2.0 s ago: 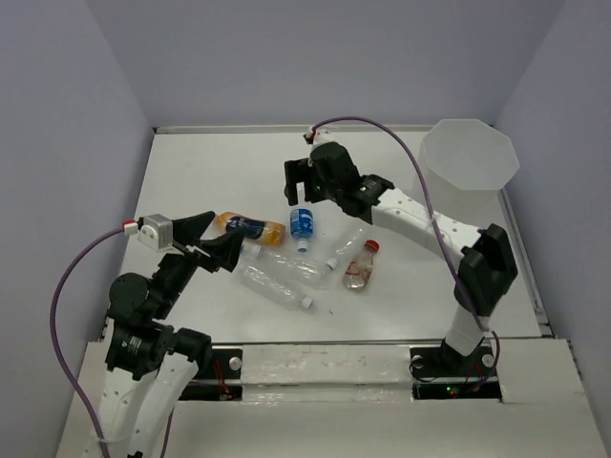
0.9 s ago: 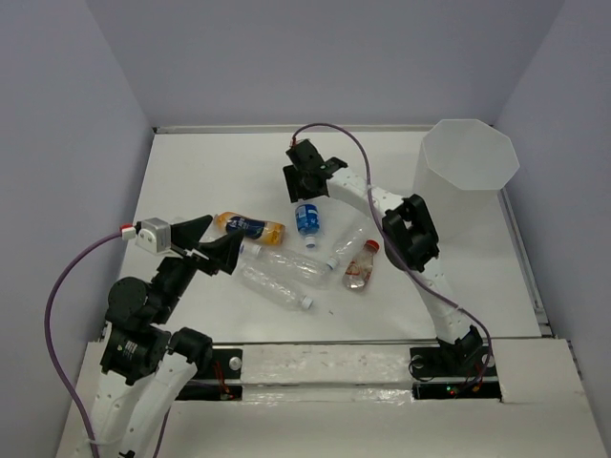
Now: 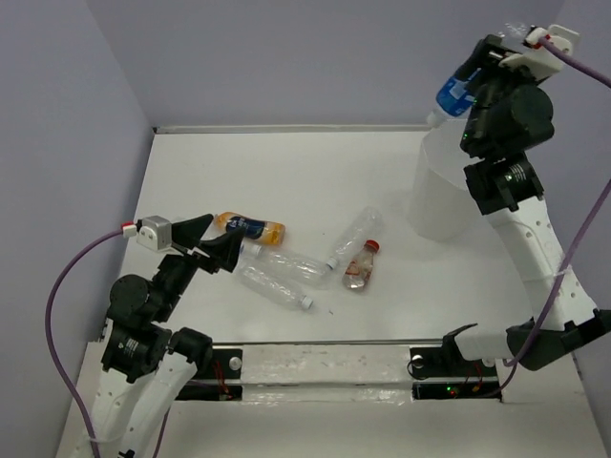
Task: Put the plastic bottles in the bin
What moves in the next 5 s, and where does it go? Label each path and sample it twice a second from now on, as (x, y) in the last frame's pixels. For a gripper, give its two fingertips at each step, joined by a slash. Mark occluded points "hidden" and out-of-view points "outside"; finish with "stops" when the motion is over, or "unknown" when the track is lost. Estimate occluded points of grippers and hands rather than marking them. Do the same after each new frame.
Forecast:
clear plastic bottle: (354, 237) (354, 237) (354, 237) (354, 237) (354, 237) (350, 238) (350, 229) (411, 133) hidden hidden hidden
right gripper: (462, 71)/(492, 80) (458, 88)/(509, 99) (383, 145)/(411, 153) (347, 212)/(388, 216) (348, 223)/(382, 234) (340, 218)/(368, 230) (341, 208)/(368, 219) (401, 118)/(430, 125) (471, 67)/(511, 82) (484, 86)/(542, 111) (421, 127)/(491, 144)

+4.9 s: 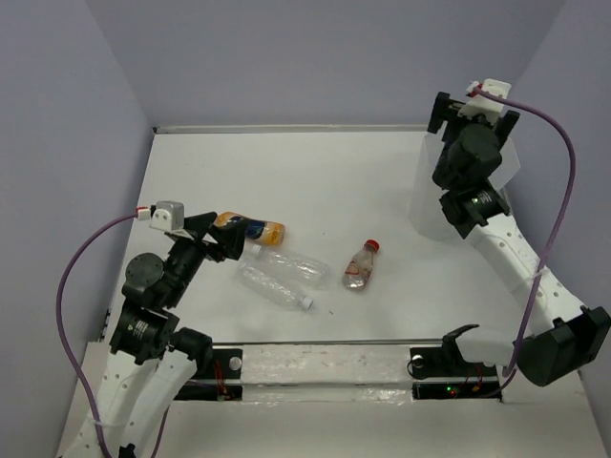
small red-capped bottle: (360, 267) (360, 267) (360, 267) (360, 265) (356, 246) (432, 142) (463, 112) hidden hidden hidden hidden
left gripper: (216, 213)/(247, 220) (214, 212)/(247, 218) (217, 212)/(250, 218) (219, 213)/(251, 219) (220, 213)/(251, 219) (219, 213)/(250, 221) (220, 214)/(249, 222) (216, 213)/(248, 220) (196, 212)/(228, 211) (167, 217)/(200, 207) (164, 219)/(196, 207)
right gripper: (440, 94)/(516, 114) (351, 254)/(398, 258) (344, 271)/(381, 278) (344, 270)/(371, 279) (344, 257)/(369, 263) (417, 143)/(445, 151) (450, 100)/(479, 109) (437, 135)/(461, 144) (342, 182)/(356, 194) (249, 200)/(263, 220) (241, 211)/(238, 233)

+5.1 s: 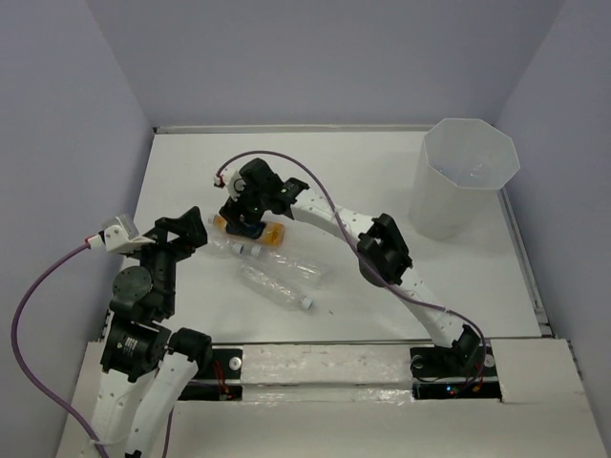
orange drink bottle: (249, 228) (255, 222) (275, 188) (350, 98) (486, 96) (465, 143) (455, 165) (455, 165) (455, 165) (455, 165) hidden
clear plastic bottle: (292, 264) (292, 264) (292, 264) (292, 264) (292, 264) (292, 264) (292, 264) (290, 264) (289, 265) (308, 251) (420, 112)
right gripper: (243, 213)/(236, 235) (252, 211)/(246, 230) (271, 180)/(269, 192) (341, 107)/(364, 102) (469, 105)/(495, 109) (456, 131)/(478, 141) (392, 167)/(411, 178) (277, 239)/(291, 261) (271, 248)/(281, 272) (288, 238)/(298, 261) (405, 104)/(432, 109)

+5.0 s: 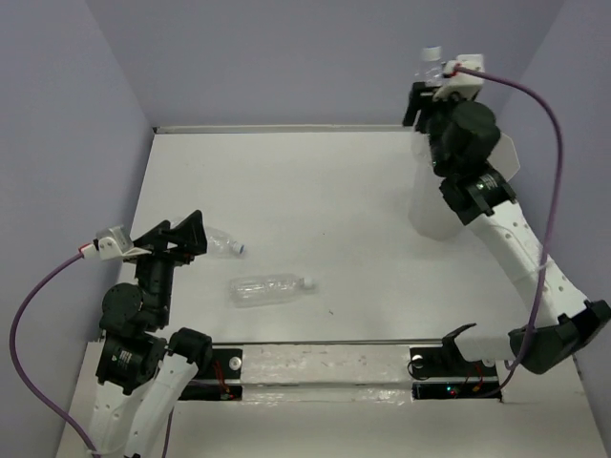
clear plastic bottle: (427, 103) (460, 123) (449, 141) (441, 155) stops
clear plastic bottle: (270, 289) (269, 289) (270, 294) (270, 292) (270, 292) (268, 294) (278, 279) (464, 112) (493, 111) (480, 138) hidden
left gripper: (166, 221)/(199, 211) (167, 221)/(199, 212) (168, 221)/(200, 212) (167, 221)/(200, 212) (158, 219)/(191, 208) (157, 222)/(190, 210) (154, 224)/(186, 214) (156, 226)/(188, 218) stops
right gripper: (412, 95)/(440, 99) (450, 106)/(476, 113) (438, 133)/(465, 141) (415, 154)/(437, 165) (283, 263)/(308, 284) (249, 288)/(264, 312) (257, 276)/(269, 300) (444, 88)/(479, 97) (482, 90)/(508, 99) (463, 107)/(498, 117) (451, 130)/(478, 137)

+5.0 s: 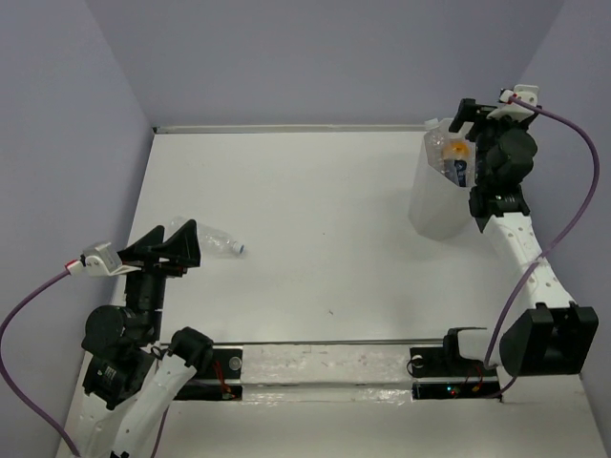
clear bottle with blue-white cap: (208, 239) (208, 239) (206, 238) (200, 237) (213, 223) (409, 78) (483, 102) (480, 124) hidden hidden (481, 165)
left gripper: (160, 226)/(193, 219) (146, 229)/(178, 215) (122, 240)/(151, 219) (129, 235)/(158, 216) (133, 233)/(163, 216) (143, 229)/(174, 216) (145, 228)/(175, 217) (144, 230)/(174, 220) (144, 231)/(174, 221) (149, 227)/(180, 218) (175, 210)/(206, 208)
right gripper: (453, 130)/(480, 136) (281, 159)/(303, 182) (204, 225)/(221, 249) (197, 238)/(208, 263) (216, 232)/(229, 257) (382, 98)/(415, 93) (454, 117)/(484, 121) (450, 137)/(480, 142) (447, 154)/(472, 162) (456, 166)/(477, 176) (475, 203)/(508, 194)

